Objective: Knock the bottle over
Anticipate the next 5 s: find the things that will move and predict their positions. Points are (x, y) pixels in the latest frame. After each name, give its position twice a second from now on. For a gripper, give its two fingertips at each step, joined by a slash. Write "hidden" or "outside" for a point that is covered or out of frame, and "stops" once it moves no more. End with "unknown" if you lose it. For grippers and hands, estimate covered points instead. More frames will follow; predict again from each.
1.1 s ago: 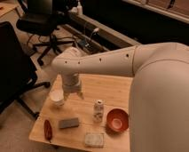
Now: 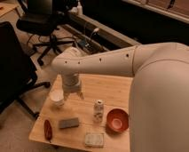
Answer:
clear plastic bottle: (99, 111) (99, 111) (99, 111) (99, 111) (99, 111) (99, 111) (99, 111) (99, 111) (99, 111) (99, 108) (100, 103)
robot's right gripper: (66, 99)/(85, 97) (66, 99)/(85, 97) (66, 99)/(85, 97) (66, 99)/(85, 97) (66, 99)/(85, 97) (67, 98)/(86, 96) (66, 105)/(87, 107) (72, 114)/(91, 119) (77, 113)/(96, 118) (82, 102)/(100, 104) (83, 92)/(101, 90)

